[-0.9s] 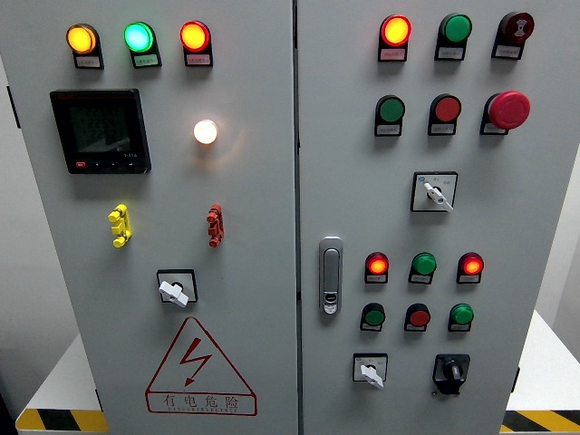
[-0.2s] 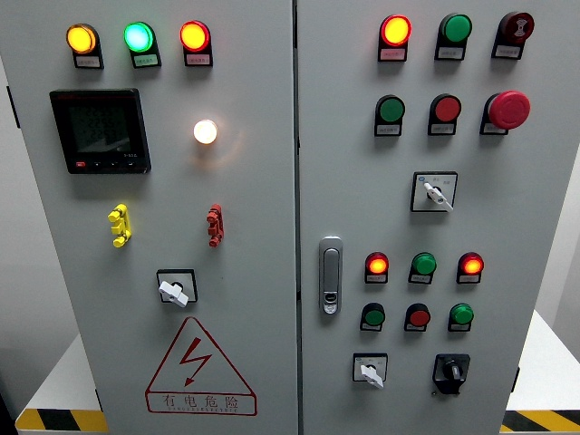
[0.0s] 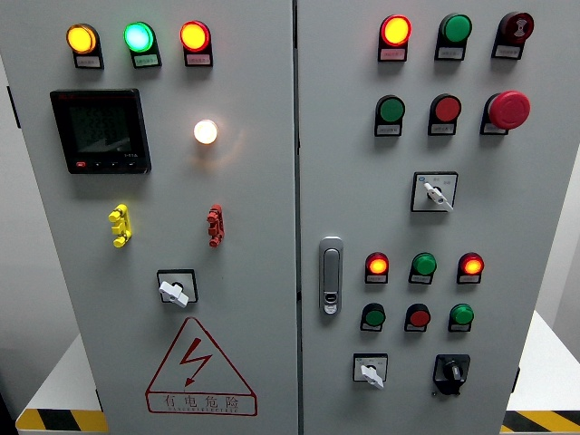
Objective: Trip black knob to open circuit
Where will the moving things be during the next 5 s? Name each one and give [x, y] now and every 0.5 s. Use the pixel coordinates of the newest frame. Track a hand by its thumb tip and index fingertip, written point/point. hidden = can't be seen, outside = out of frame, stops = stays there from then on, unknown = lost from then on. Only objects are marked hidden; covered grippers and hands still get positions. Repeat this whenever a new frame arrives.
right robot hand: outside outside outside outside outside outside [485, 433]/[486, 421] [476, 429]/[475, 392] [468, 420]/[467, 385] [458, 421]/[460, 385] [451, 421]/[456, 388]

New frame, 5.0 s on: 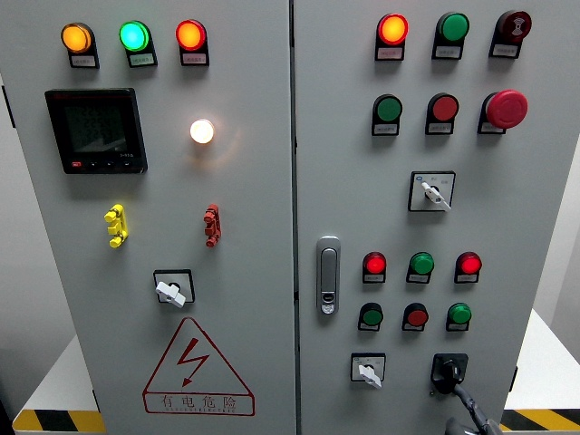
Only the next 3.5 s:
right robot hand: [451, 421]/[456, 388] [449, 421]/[454, 388] [446, 421]/[451, 389] [451, 422]/[454, 389] [464, 424]/[463, 390] [473, 433]/[471, 400] [476, 433]/[482, 421] [467, 432]/[484, 422]

